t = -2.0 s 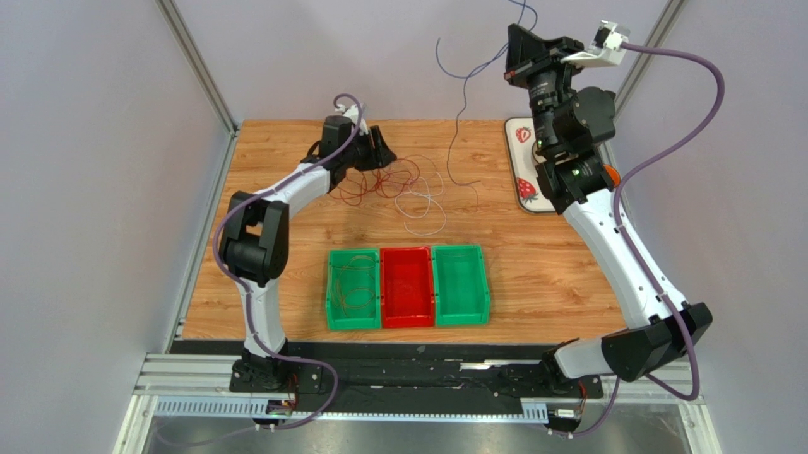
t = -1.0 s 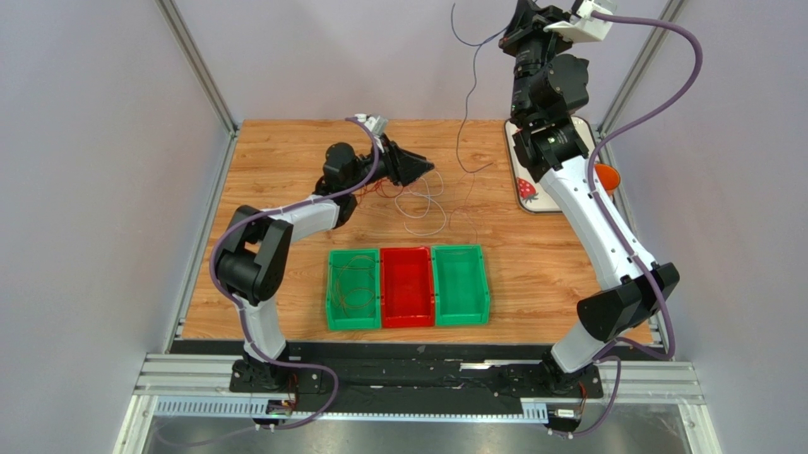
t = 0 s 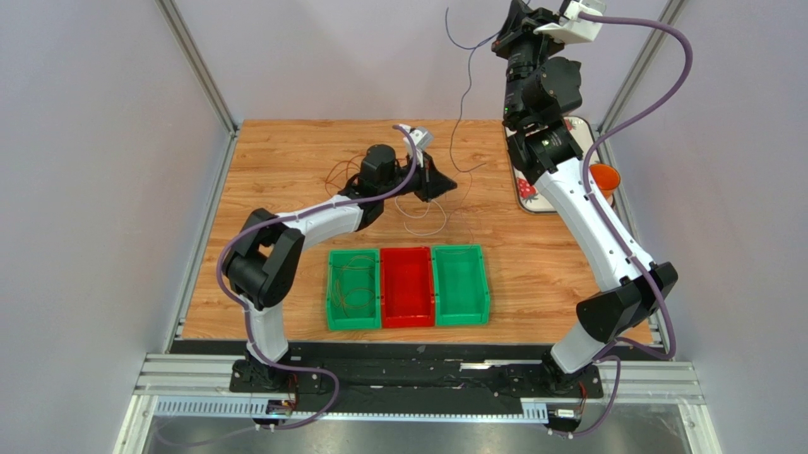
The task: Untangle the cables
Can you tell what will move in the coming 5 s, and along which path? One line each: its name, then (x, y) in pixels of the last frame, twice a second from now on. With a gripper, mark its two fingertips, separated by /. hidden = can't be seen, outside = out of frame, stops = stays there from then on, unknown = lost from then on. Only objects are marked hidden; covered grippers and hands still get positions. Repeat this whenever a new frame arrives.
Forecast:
dark blue cable: (473, 68) (497, 53) (579, 73) (550, 123) (527, 165) (511, 191) (494, 221) (480, 253) (469, 272) (464, 280) (463, 285)
pink cable: (437, 198) (404, 185) (374, 177) stops
robot's left gripper: (457, 185)/(457, 185) (391, 166)/(391, 166) (343, 161)/(343, 161) (347, 164)/(347, 164) (349, 166)/(349, 166) stops
robot's right gripper: (518, 1)/(518, 1) outside (638, 10)/(638, 10) (605, 79)/(605, 79) (558, 133)/(558, 133) (548, 155)/(548, 155) (522, 184)/(522, 184) (501, 223)/(501, 223) (484, 255)/(484, 255) (471, 275)/(471, 275) (466, 288)/(466, 288)

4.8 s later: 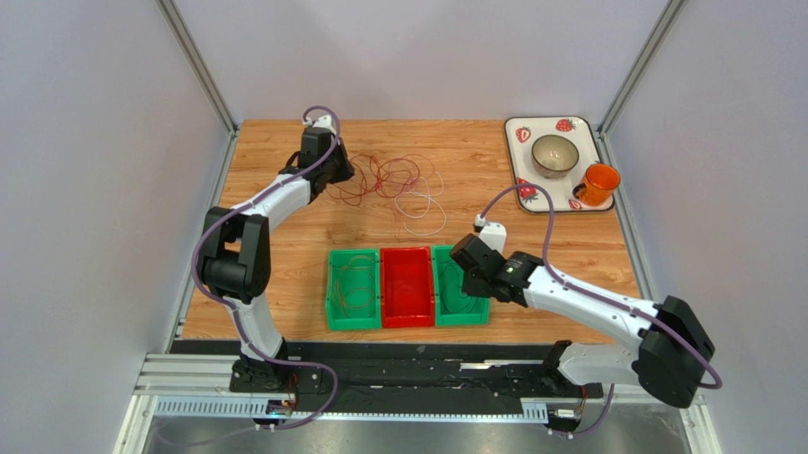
pink cable: (374, 177) (374, 177) (374, 177) (374, 177) (375, 173) (384, 139) (371, 102) (359, 95) (367, 158) (375, 218) (393, 248)
robot's left gripper: (353, 170)/(353, 170) (353, 170)/(353, 170) (353, 170)/(353, 170) (353, 170)/(353, 170) (357, 168)/(357, 168) (368, 106)/(368, 106) (363, 52)/(363, 52) (339, 54)/(339, 54) (370, 127)/(370, 127) (368, 164)/(368, 164) (378, 194)/(378, 194)
robot's right gripper: (469, 286)/(469, 286) (458, 282)/(465, 283) (460, 269)/(472, 270) (462, 277)/(462, 277) (463, 278)/(463, 278) (448, 249)/(448, 249) (460, 191)/(466, 192) (469, 179)/(473, 180) (474, 175)/(478, 176) (482, 173)/(486, 175) (483, 175)/(486, 176)

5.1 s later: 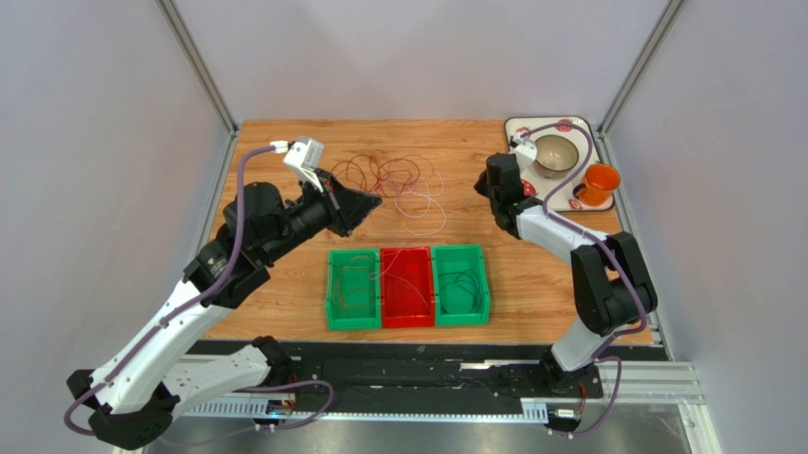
pink cable: (396, 252) (401, 270) (403, 275) (404, 280) (404, 286) stops
robot's left gripper: (381, 197)/(381, 197) (390, 224)/(390, 224) (390, 224)/(390, 224) (395, 235)/(395, 235) (401, 256)/(401, 256) (411, 274)/(411, 274) (420, 275)/(420, 275) (424, 268)/(429, 268) (416, 255)/(443, 259) (385, 208)/(417, 211) (392, 153)/(415, 152)
robot's right gripper: (484, 175)/(486, 176) (484, 176)/(486, 177) (485, 176)/(487, 177) (485, 176)/(487, 177) (486, 176)/(488, 177) (487, 178)/(488, 179) (487, 178)/(488, 179) (487, 178)/(488, 179) (487, 178)/(488, 179) (481, 179)/(483, 180) (454, 172)/(464, 175)

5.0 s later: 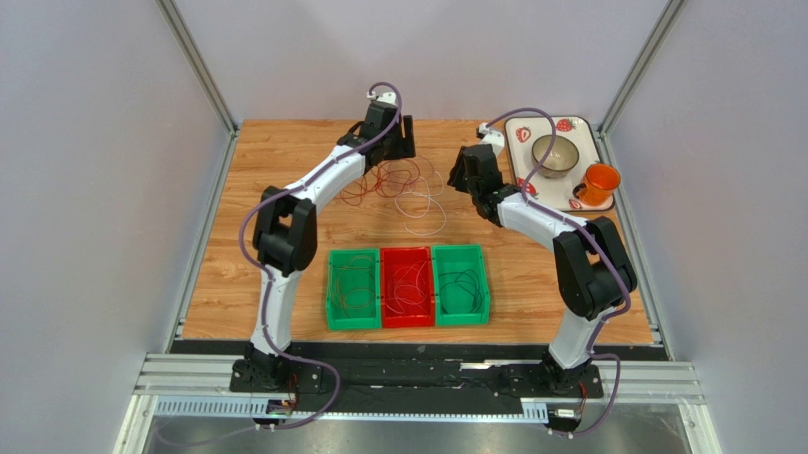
pink cable: (415, 192) (415, 192) (415, 192) (415, 191) (412, 190) (410, 189) (408, 184) (411, 160) (408, 156) (403, 162) (398, 151)
robot's left gripper: (391, 151)/(414, 150) (391, 149)/(410, 147) (392, 164)/(411, 161) (388, 168)/(408, 167) (391, 168)/(405, 167) (396, 168)/(400, 168) (397, 170)/(397, 170) (401, 117)/(401, 117) (384, 121)/(384, 121) (384, 131)/(384, 131) (378, 107)/(378, 107)

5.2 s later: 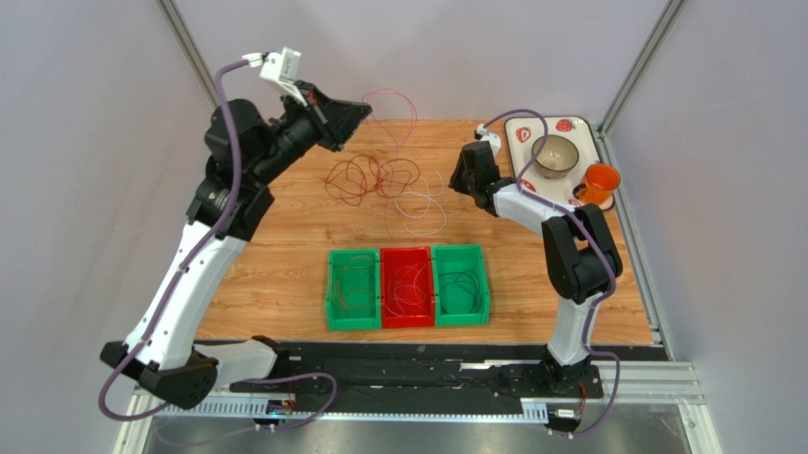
pink cable: (391, 149) (392, 188) (398, 209) (401, 238) (405, 260) (409, 267) (409, 276) (405, 280) stops
robot's left gripper: (370, 106)/(370, 106) (360, 128)/(360, 128) (370, 147)/(370, 147) (385, 187)/(385, 187) (392, 219)/(392, 219) (395, 234)/(395, 234) (400, 258)/(400, 258) (390, 263)/(390, 263) (389, 266)/(389, 266) (387, 260)/(395, 260) (400, 265)/(400, 265)

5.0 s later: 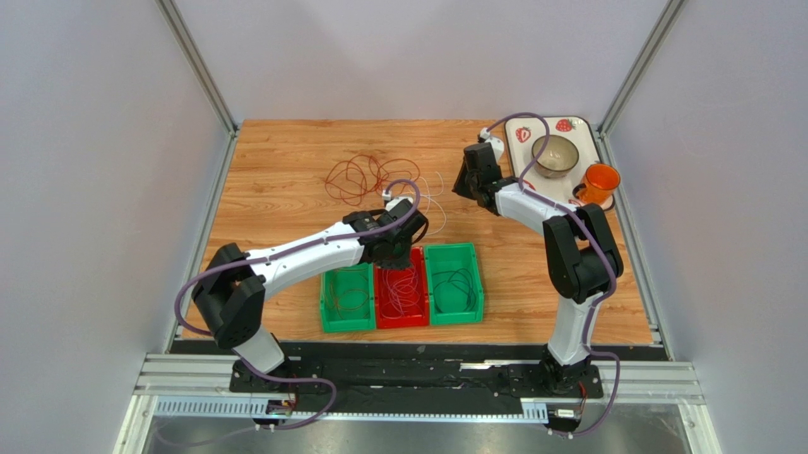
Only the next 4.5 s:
robot's left gripper: (401, 267)/(401, 267) (407, 288)/(407, 288) (406, 263)/(412, 264) (387, 210)/(404, 212) (379, 162)/(392, 162) (375, 180)/(387, 179) stops
robot's right gripper: (458, 185)/(463, 186) (460, 185)/(465, 187) (459, 184)/(465, 187) (456, 183)/(463, 186) (440, 182)/(451, 185) (424, 187)/(435, 187) (424, 192)/(439, 191) (418, 189)/(434, 186) (420, 194)/(436, 191) (428, 193)/(430, 192)

